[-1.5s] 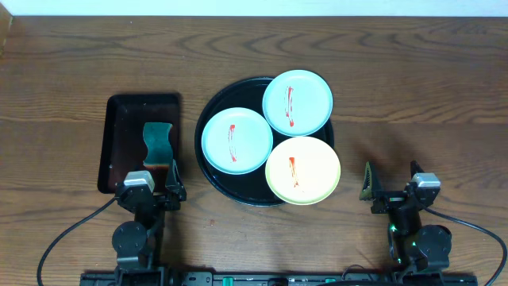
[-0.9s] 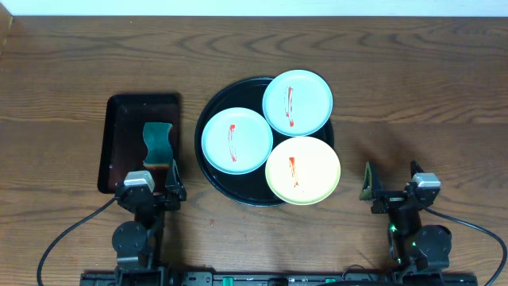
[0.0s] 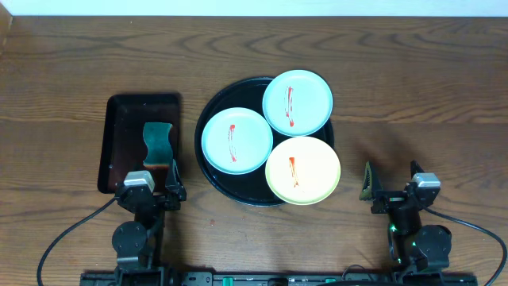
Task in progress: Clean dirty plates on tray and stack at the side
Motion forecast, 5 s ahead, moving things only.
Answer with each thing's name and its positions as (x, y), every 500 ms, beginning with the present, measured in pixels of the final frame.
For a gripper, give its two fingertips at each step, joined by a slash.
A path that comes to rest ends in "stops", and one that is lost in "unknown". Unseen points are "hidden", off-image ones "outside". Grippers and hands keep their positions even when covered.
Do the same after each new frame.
robot's left gripper: (140, 163)/(174, 161) (140, 163)/(174, 161) (140, 163)/(174, 161) (140, 163)/(174, 161) (140, 163)/(174, 161) (140, 163)/(174, 161) (140, 163)/(174, 161) (141, 163)/(174, 161) (147, 161)/(180, 160) (141, 144)/(176, 140) (146, 146)/(179, 138)
robot's right gripper: (370, 163)/(411, 163) (370, 163)/(411, 163) (370, 163)/(411, 163) (370, 163)/(411, 163) (370, 163)/(411, 163) (370, 163)/(411, 163) (370, 163)/(411, 163) (370, 163)/(410, 162) (367, 163)/(407, 159) (371, 140)/(414, 137) (350, 131)/(389, 128)

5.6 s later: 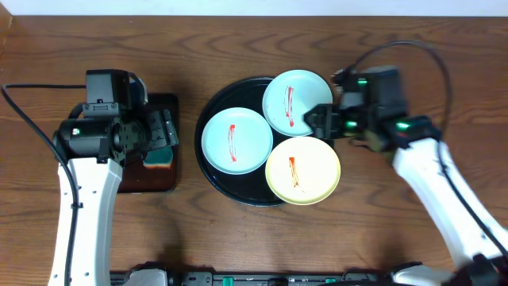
green and orange sponge: (158, 145) (158, 145) (158, 145) (158, 145) (158, 145) (158, 145) (158, 145) (158, 145) (162, 138) (187, 130) (223, 141)
robot's left gripper: (138, 134)/(172, 127) (130, 136)/(165, 129) (135, 140)/(169, 133) (135, 137)/(168, 131) (135, 139)/(166, 135) (143, 144)/(168, 142) (151, 147)/(170, 145) (152, 143)/(169, 141) (157, 144)/(159, 144) (190, 124)/(191, 124) (225, 138)/(226, 137)
robot's right gripper: (304, 117)/(325, 116) (263, 133)/(279, 132) (264, 134)/(274, 134) (268, 136)/(269, 136) stops

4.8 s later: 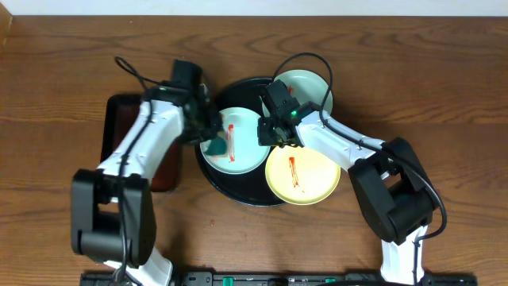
green and orange sponge: (215, 136) (232, 142) (234, 131) (234, 140) (227, 144) (234, 143) (230, 136) (232, 142) (226, 143) (225, 147) (233, 135)
light blue plate: (235, 141) (235, 138) (237, 130) (237, 138) (236, 141) stops
robot's left gripper: (215, 132)/(217, 132) (231, 141)/(233, 141) (233, 122)/(235, 121) (237, 141)/(238, 141) (218, 139)/(219, 139) (245, 146)/(246, 146) (225, 131)/(227, 131) (230, 148)/(231, 148) (223, 133)/(225, 133) (231, 151)/(232, 151) (233, 127)/(235, 127)

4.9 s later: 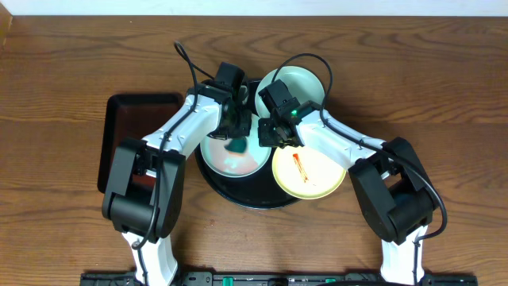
green and orange sponge: (237, 135) (219, 134) (199, 125) (181, 109) stops
light blue plate: (236, 144) (235, 142) (237, 141) (243, 137) (254, 123) (253, 107) (259, 97) (263, 95) (255, 128) (286, 119) (371, 112)
robot's left gripper: (240, 132)/(242, 132) (206, 135)/(208, 135) (200, 113)/(202, 113) (180, 105)/(182, 105) (181, 107)/(182, 106) stops
robot's right gripper: (269, 138)/(269, 138) (269, 138)/(269, 138) (268, 138)/(268, 138) (280, 126)/(280, 126) (284, 115)/(284, 115) (283, 107)/(283, 107) (284, 103)/(284, 103) (284, 102)/(284, 102) (277, 118)/(277, 118) (322, 110)/(322, 110) (414, 116)/(414, 116)

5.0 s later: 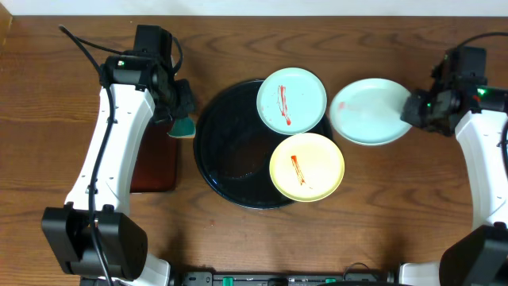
green and orange sponge: (182, 113) (182, 114) (182, 114) (182, 114) (182, 114) (182, 114) (182, 114) (193, 118) (214, 131) (231, 146) (243, 157)
light blue plate: (371, 112) (373, 131) (375, 137) stops
yellow plate: (307, 167) (307, 167) (307, 167) (307, 167) (307, 167) (288, 161) (263, 165) (253, 164) stops
robot's left gripper: (180, 110)/(182, 110) (180, 110)/(182, 110) (180, 110)/(182, 110) (181, 111)/(183, 110) (181, 111)/(183, 111) (181, 111)/(183, 111) (181, 111)/(183, 111) (189, 112)/(191, 111) (214, 128)/(216, 127) (231, 145)/(233, 145) (244, 153)/(246, 152)
robot's right gripper: (414, 116)/(414, 116) (410, 140)/(410, 140) (395, 131)/(419, 141) (347, 145)/(366, 149) (335, 166)/(347, 168) (336, 169)/(336, 169) (288, 166)/(288, 166) (284, 159)/(291, 161) (285, 160)/(285, 160) stops

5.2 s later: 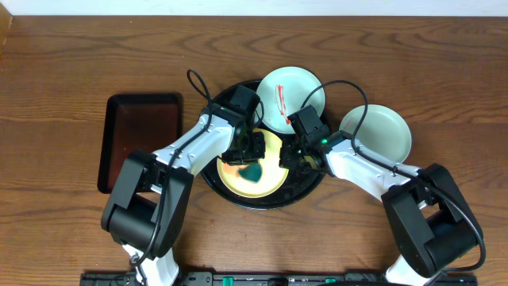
green and orange sponge: (250, 162) (249, 159) (245, 158) (247, 156) (250, 152) (247, 159) (253, 160) (233, 153) (244, 169) (230, 157) (215, 141)
robot's left gripper: (257, 161)/(259, 161) (263, 167)/(265, 167) (237, 151)/(239, 151) (254, 160)/(256, 160) (248, 146)/(250, 146) (246, 161)/(247, 162) (263, 148)/(265, 148) (225, 151)/(227, 151) (252, 169)/(254, 169) (239, 150)/(241, 150) (213, 137)/(215, 137)

